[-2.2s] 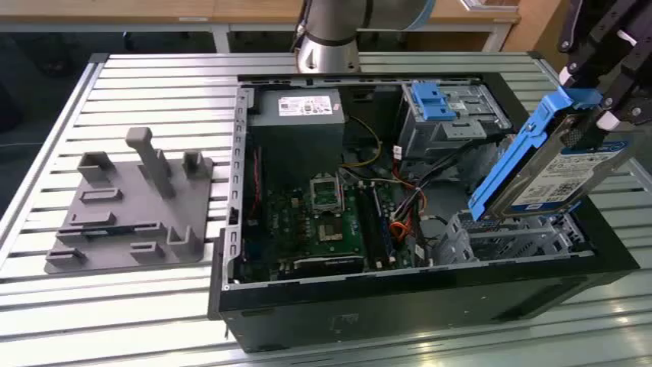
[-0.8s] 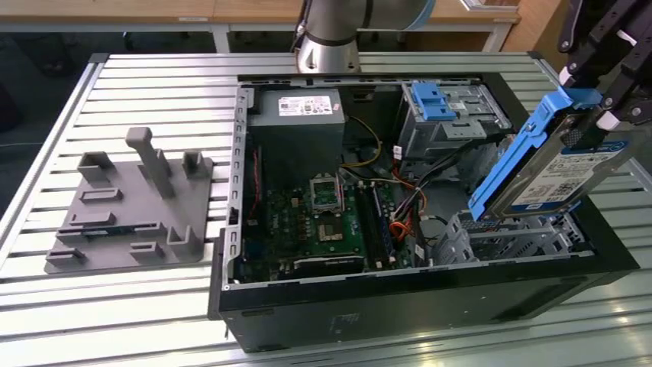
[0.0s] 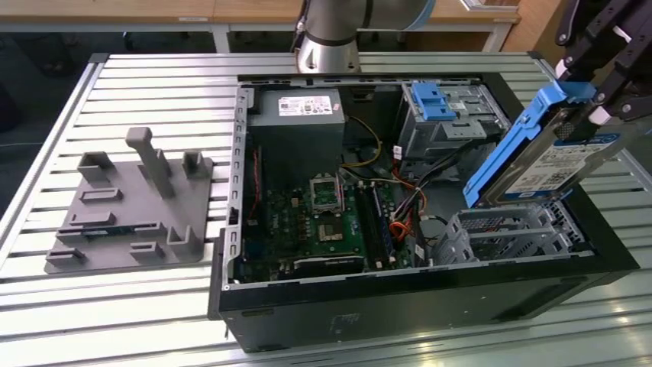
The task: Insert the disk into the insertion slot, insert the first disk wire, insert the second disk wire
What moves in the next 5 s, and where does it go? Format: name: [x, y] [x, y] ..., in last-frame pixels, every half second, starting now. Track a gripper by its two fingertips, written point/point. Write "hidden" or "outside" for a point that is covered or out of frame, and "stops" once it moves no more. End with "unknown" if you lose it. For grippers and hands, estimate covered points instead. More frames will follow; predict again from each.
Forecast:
black robot gripper: [547, 106]/[566, 131] [547, 105]/[566, 131] [547, 104]/[566, 130] [547, 103]/[566, 129] [547, 105]/[566, 130] [546, 108]/[566, 133] [545, 111]/[565, 136] [544, 114]/[565, 139] [544, 118]/[564, 142] [543, 122]/[563, 147] [542, 126]/[562, 151]

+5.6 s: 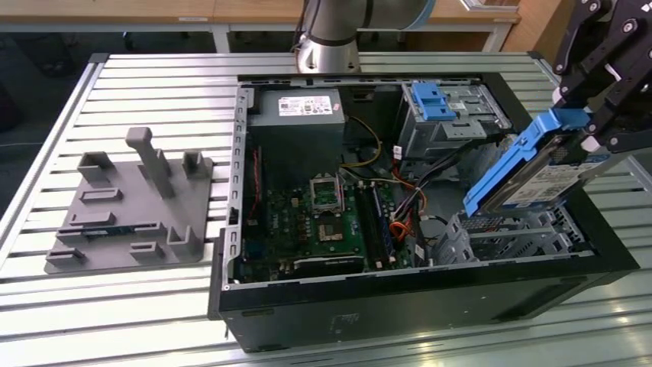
hard disk in blue caddy: [543, 166] [542, 168] [540, 171] [539, 173] [538, 175] [536, 178] [534, 180] [531, 183] stops
black robot gripper: [541, 131]/[560, 156] [540, 133]/[559, 159] [538, 136]/[557, 162] [537, 140]/[556, 165] [536, 143]/[555, 168] [534, 146]/[554, 170] [533, 149]/[551, 173] [530, 153]/[548, 178] [527, 155]/[545, 180] stops

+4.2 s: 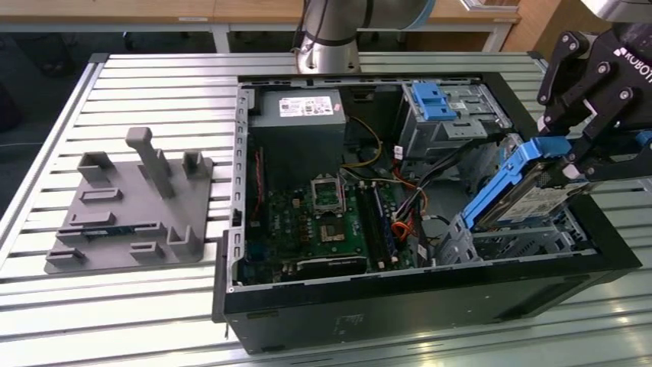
hard disk in blue caddy: [529, 186] [528, 186] [528, 187] [528, 188] [526, 191] [523, 195] [519, 200] [515, 206] [508, 217] [500, 228] [493, 239]
black robot gripper: [526, 156]/[544, 180] [526, 157]/[544, 182] [526, 158]/[544, 183] [527, 159]/[544, 184] [525, 162]/[542, 187] [521, 169]/[538, 192] [518, 175]/[533, 198] [514, 179]/[530, 202] [512, 177]/[532, 205] [511, 174]/[534, 208] [509, 172]/[536, 210]

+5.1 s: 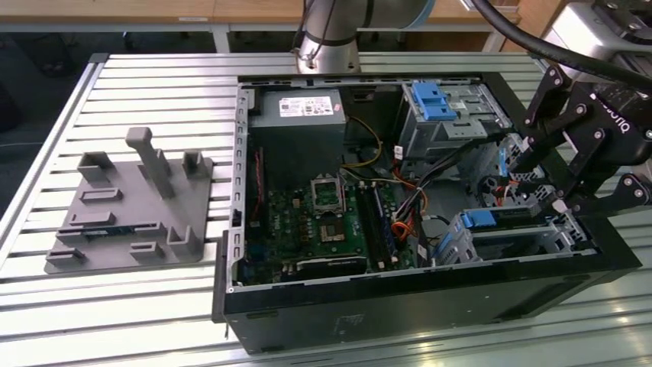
black robot gripper: [508, 171]/[536, 211] [508, 171]/[536, 211] [508, 169]/[534, 208] [506, 164]/[530, 202] [507, 163]/[530, 199] [509, 162]/[530, 196] [510, 162]/[531, 193] [512, 162]/[533, 193] [516, 162]/[538, 193] [519, 162]/[541, 193] [521, 164]/[542, 193]

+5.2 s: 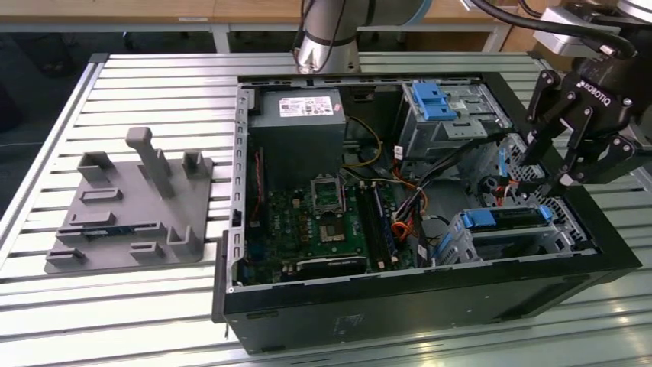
black robot gripper: [522, 164]/[543, 194] [520, 167]/[538, 192] [518, 169]/[533, 191] [517, 172]/[529, 190] [515, 175]/[525, 189] stops

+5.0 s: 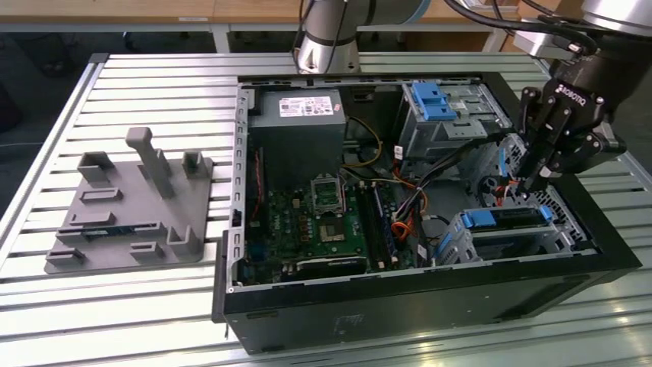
black robot gripper: [515, 177]/[524, 190] [516, 178]/[524, 190] [517, 178]/[524, 191] [517, 179]/[523, 190] [517, 182]/[521, 187] [517, 183]/[521, 187] [517, 184]/[521, 188] [517, 185]/[521, 189] [519, 187]/[522, 191] [520, 190]/[523, 194] [521, 192]/[524, 196]

